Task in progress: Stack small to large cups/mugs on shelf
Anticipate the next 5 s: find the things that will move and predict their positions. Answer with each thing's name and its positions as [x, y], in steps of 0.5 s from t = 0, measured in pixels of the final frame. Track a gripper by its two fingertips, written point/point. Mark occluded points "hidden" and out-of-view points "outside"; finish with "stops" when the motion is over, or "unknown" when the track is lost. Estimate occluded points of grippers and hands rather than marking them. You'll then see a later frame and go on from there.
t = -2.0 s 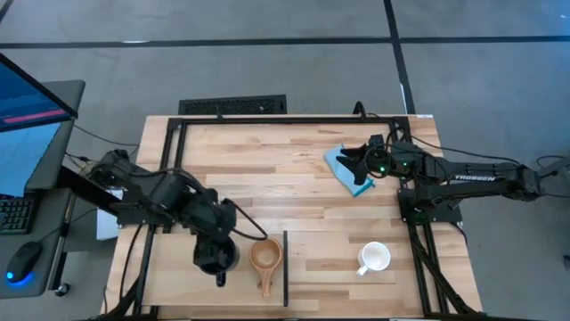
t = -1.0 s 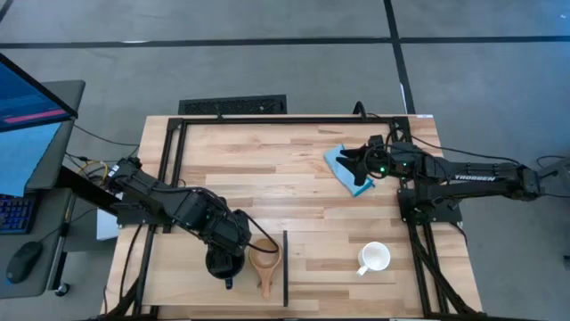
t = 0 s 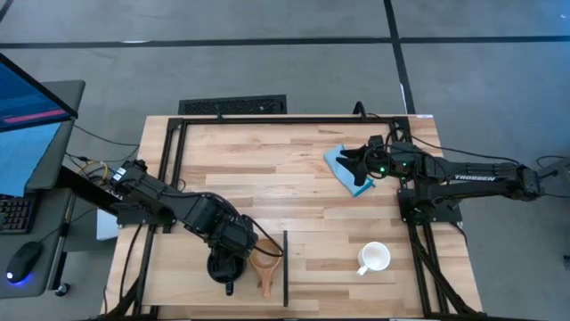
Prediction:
robot's left gripper: [227, 245]/[227, 248] [227, 245]/[227, 249] [226, 245]/[227, 251] [229, 239]/[229, 252] [232, 232]/[232, 246] [239, 240]/[239, 253] [237, 243]/[236, 256] [233, 240]/[233, 254] [233, 238]/[233, 252] [238, 229]/[237, 244] [225, 180]/[227, 196]

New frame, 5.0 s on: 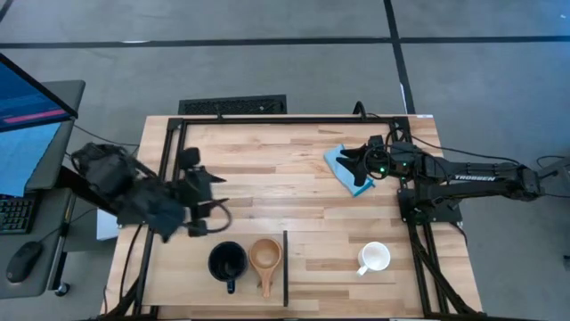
robot's left gripper: [225, 180]/[227, 196] [203, 155]/[206, 171] [197, 163]/[197, 178] [202, 172]/[200, 185] [216, 170]/[216, 182] [223, 165]/[224, 175] stops
robot's right gripper: [336, 158]/[340, 151] [335, 158]/[340, 151] [335, 156]/[340, 149] [336, 152]/[339, 146] [336, 152]/[339, 145] [336, 152]/[339, 145] [336, 153]/[339, 146] [335, 157]/[338, 150] [343, 181]/[342, 170] [375, 204]/[376, 192] [376, 230]/[377, 216]

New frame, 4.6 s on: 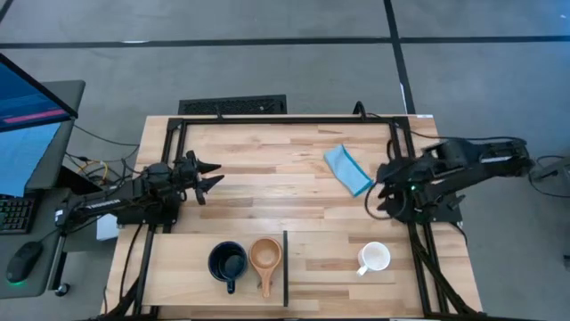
small white cup: [374, 258] [374, 258] [374, 258] [374, 258] [372, 256] [361, 245] [336, 213] [309, 180] [289, 168] [287, 177] [289, 187]
robot's right gripper: [377, 210]/[378, 198] [377, 235]/[378, 221] [371, 250]/[374, 236] [373, 253]/[377, 240] [375, 250]/[376, 244] [368, 237]/[368, 236] [341, 203]/[341, 202] [311, 168]/[311, 167] [287, 154]/[287, 154] [288, 166]/[288, 166] [285, 176]/[285, 175]

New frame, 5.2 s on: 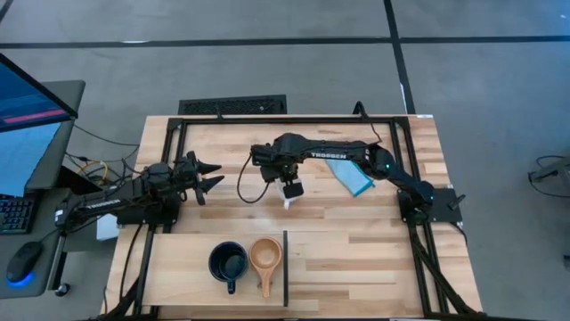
robot's right gripper: [287, 177]/[287, 177] [287, 179]/[287, 178] [285, 180]/[284, 178] [282, 181]/[281, 178] [282, 181]/[281, 178] [285, 183]/[284, 177] [285, 183]/[282, 171] [280, 170]/[279, 157] [277, 149]/[278, 133] [299, 125]/[303, 108] [334, 108]/[340, 91]

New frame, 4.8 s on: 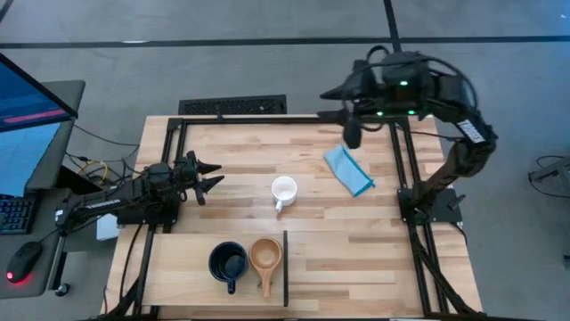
robot's left gripper: [222, 167]/[224, 176] [222, 167]/[224, 176] [221, 166]/[224, 175] [220, 164]/[223, 173] [220, 164]/[223, 172] [218, 159]/[222, 167] [216, 157]/[221, 165] [216, 157]/[221, 164] [217, 154]/[220, 163] [216, 148]/[219, 157] [239, 146]/[243, 156]
robot's right gripper: [317, 115]/[320, 98] [336, 121]/[342, 105] [351, 143]/[356, 131] [372, 153]/[375, 143] [372, 158]/[375, 149] [369, 158]/[373, 150] [361, 163]/[366, 155] stops

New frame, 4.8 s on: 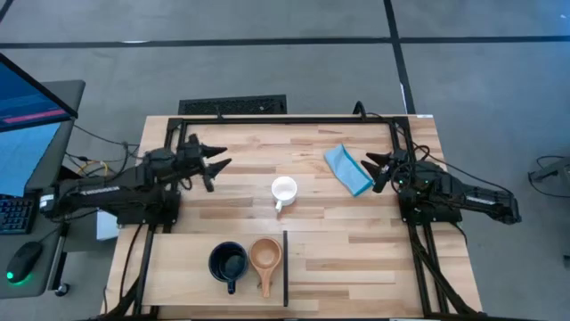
small white cup: [284, 192] [284, 192] [284, 192] [284, 192] [284, 192] [283, 192] [281, 192] [278, 189] [278, 180] [274, 163] [239, 168]
robot's left gripper: [227, 148]/[231, 158] [259, 145]/[261, 156] [276, 152]/[277, 163] [285, 165]/[283, 176] [284, 170]/[282, 181] [284, 172]/[282, 182] [282, 176]/[281, 181] [279, 180]/[279, 180] [280, 167]/[280, 167] [271, 147]/[271, 147] [240, 156]/[240, 156]

